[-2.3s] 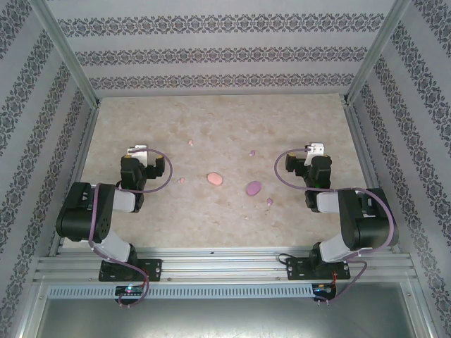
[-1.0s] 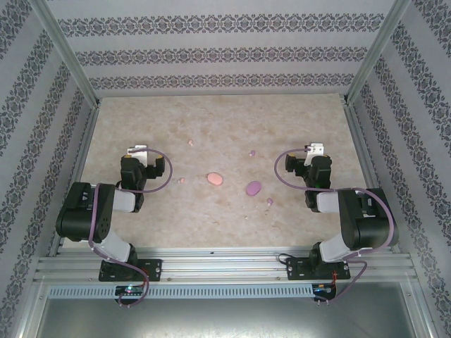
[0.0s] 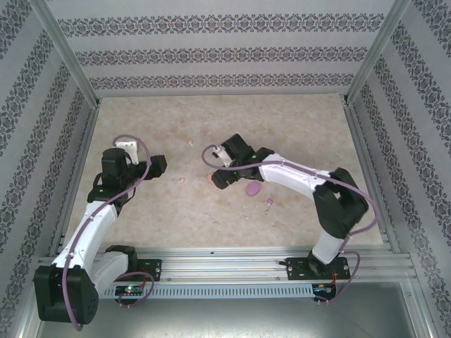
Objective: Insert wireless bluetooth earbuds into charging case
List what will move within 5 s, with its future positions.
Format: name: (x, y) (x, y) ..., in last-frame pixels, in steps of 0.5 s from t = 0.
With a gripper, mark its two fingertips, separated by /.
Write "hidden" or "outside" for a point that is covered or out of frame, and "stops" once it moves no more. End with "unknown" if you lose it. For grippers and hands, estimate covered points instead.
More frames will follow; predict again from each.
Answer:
pink earbud charging case: (215, 179) hidden hidden hidden hidden (214, 170) (213, 170) (214, 164) (216, 156) (215, 147) (213, 143)
robot's left gripper: (139, 159)/(162, 157) (154, 174)/(171, 171) (155, 174)/(173, 171) (162, 165)/(174, 160) (197, 177)/(206, 173) (205, 173)/(212, 168) (211, 168)/(214, 165) (213, 163)/(215, 161) (210, 154)/(212, 151) (209, 145)/(210, 142) (209, 142)/(209, 139)
robot's right gripper: (217, 178)/(232, 165) (211, 184)/(225, 171) (212, 184)/(220, 175) (214, 174)/(220, 167) (213, 174)/(218, 166) (212, 176)/(217, 168) (212, 177)/(217, 169) (212, 175)/(221, 164) (226, 150)/(238, 151) (218, 142)/(227, 148) (213, 141)/(217, 145)

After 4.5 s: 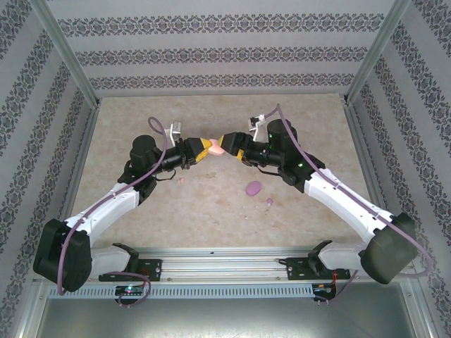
pink earbud charging case: (215, 147) (213, 143) (214, 143) (213, 148) (212, 154) (211, 159) (211, 159) (211, 159) (210, 160) (208, 165) (204, 173)
robot's left gripper: (209, 145)/(210, 142) (209, 142)/(209, 139) (200, 145)/(204, 144) (198, 149)/(205, 171) (209, 154)/(212, 169) (211, 149)/(213, 165) (211, 151)/(213, 167) (210, 153)/(212, 166) (210, 156)/(211, 164) (206, 163)/(207, 171) (205, 172)/(204, 179)
robot's right gripper: (218, 142)/(227, 148) (213, 141)/(217, 145) (216, 141)/(218, 144) (218, 150)/(220, 153) (214, 156)/(217, 159) (213, 157)/(215, 160) (213, 157)/(215, 160) (212, 158)/(214, 160) (212, 157)/(214, 160) (217, 154)/(225, 150) (207, 178)/(214, 164)

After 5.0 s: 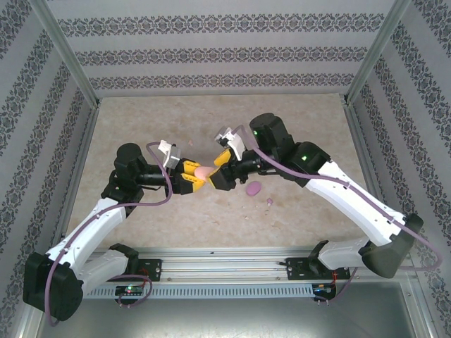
robot's left gripper: (205, 172)/(204, 179) (205, 173)/(204, 180) (205, 172)/(204, 179) (205, 170)/(204, 177) (205, 169)/(205, 175) (205, 167)/(205, 174) (204, 167)/(205, 174) (203, 169)/(203, 175) (202, 171)/(202, 177) (201, 172)/(201, 178) (197, 165)/(199, 185)
robot's right gripper: (207, 178)/(214, 163) (207, 182)/(213, 168) (208, 177)/(211, 170) (209, 164)/(215, 156) (210, 159)/(219, 152) (211, 158)/(221, 151) (214, 160)/(225, 153) (205, 176)/(216, 164) (204, 168)/(213, 157) (203, 163)/(205, 162) (202, 158)/(203, 157)

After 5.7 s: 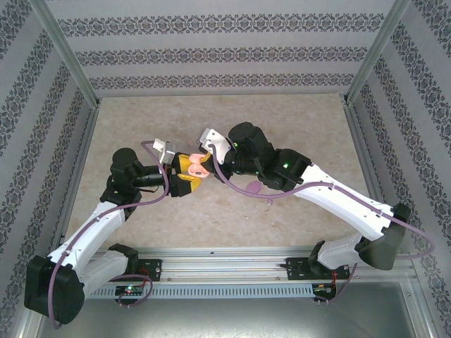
pink earbud charging case: (198, 166) (198, 167) (197, 167) (195, 169) (195, 171) (195, 172) (195, 173) (191, 172) (187, 173) stops
robot's left gripper: (199, 163)/(201, 178) (200, 163)/(201, 174) (201, 164)/(201, 176) (201, 166)/(201, 179) (201, 168)/(200, 183) (200, 170)/(200, 186) (199, 173)/(200, 183) (196, 170)/(197, 179) (190, 169)/(191, 176) stops
robot's right gripper: (201, 159)/(202, 157) (201, 160)/(202, 158) (200, 161)/(200, 159) (198, 163)/(199, 162) (197, 165)/(198, 163) (198, 165)/(199, 163) (196, 169)/(200, 162) (195, 172)/(204, 159) (197, 157)/(209, 146) (192, 175)/(201, 160) (192, 175)/(199, 163)

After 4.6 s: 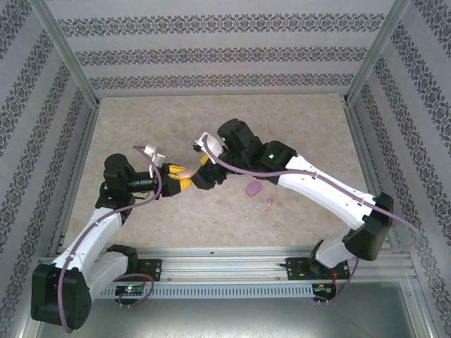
pink earbud charging case: (186, 175) (185, 174) (185, 173) (185, 173) (185, 173) (187, 170) (187, 171) (188, 169) (188, 170) (189, 169) (190, 162)
robot's right gripper: (191, 177)/(201, 162) (191, 175)/(198, 163) (189, 174)/(196, 162) (189, 173)/(195, 162) (190, 173)/(194, 163) (191, 170)/(194, 161) (194, 168)/(195, 163) (193, 169)/(194, 163) (194, 166)/(195, 162) (193, 163)/(195, 159) (193, 151)/(195, 146)

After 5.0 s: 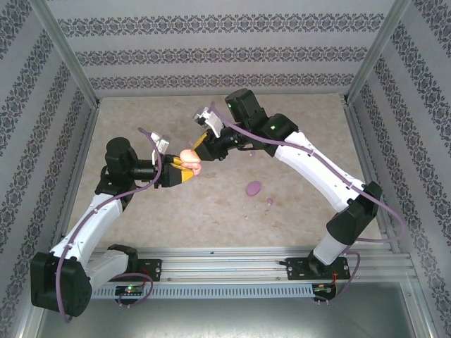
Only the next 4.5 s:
robot's left gripper: (194, 167)/(194, 172) (195, 165)/(194, 171) (190, 161)/(191, 183) (186, 167)/(190, 190) (189, 163)/(193, 183) (191, 162)/(194, 178) (192, 164)/(193, 175) (192, 167)/(193, 175) (191, 167)/(192, 174) (183, 166)/(186, 172)
robot's right gripper: (193, 151)/(195, 146) (194, 151)/(194, 150) (199, 147)/(199, 146) (205, 146)/(205, 145) (199, 150)/(199, 148) (197, 153)/(197, 152) (196, 153)/(196, 152) (195, 156)/(196, 151) (191, 154)/(196, 141) (204, 135)/(216, 129)

